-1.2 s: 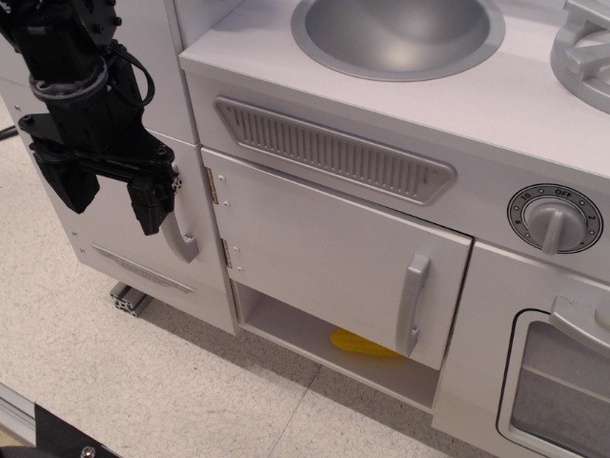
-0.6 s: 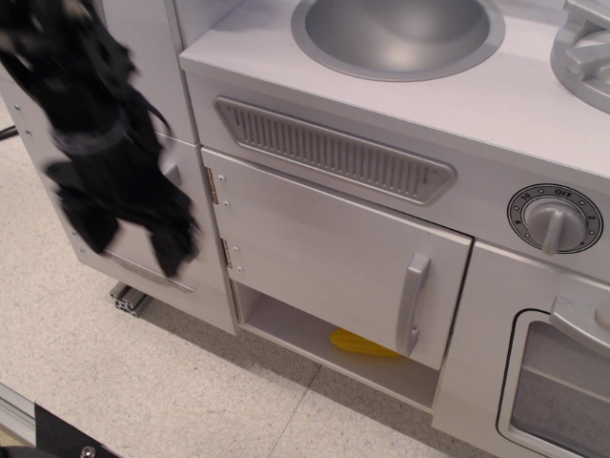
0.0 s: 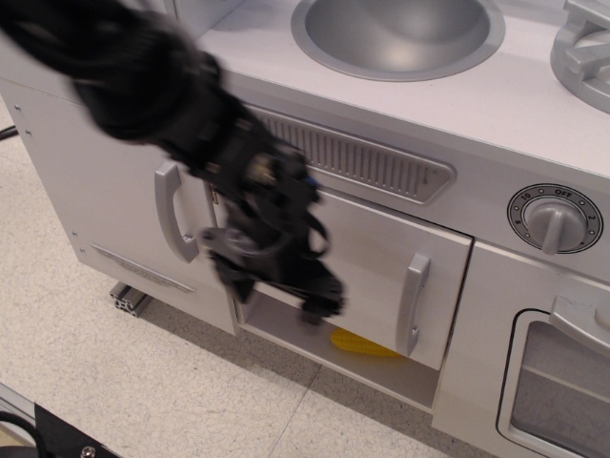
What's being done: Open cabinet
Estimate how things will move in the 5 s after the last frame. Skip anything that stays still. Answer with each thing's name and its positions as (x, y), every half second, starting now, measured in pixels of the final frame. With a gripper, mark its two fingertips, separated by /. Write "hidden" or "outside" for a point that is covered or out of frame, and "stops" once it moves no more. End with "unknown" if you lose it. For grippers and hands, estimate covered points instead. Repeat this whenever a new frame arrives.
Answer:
white cabinet door with grey handle: (333, 259) (333, 259) (333, 259) (333, 259) (323, 269) (311, 283) (298, 297) (304, 293) (307, 290) (283, 304) (258, 319)
black robot gripper: (243, 301)/(310, 326) (301, 296)/(367, 323) (344, 293)/(406, 320) (363, 294)/(417, 316) (350, 316)/(394, 335) (329, 343)/(362, 360) (308, 370)/(331, 385) (296, 296)/(347, 324) (322, 244)/(390, 281) (303, 273)/(366, 310) (283, 302)/(342, 340)

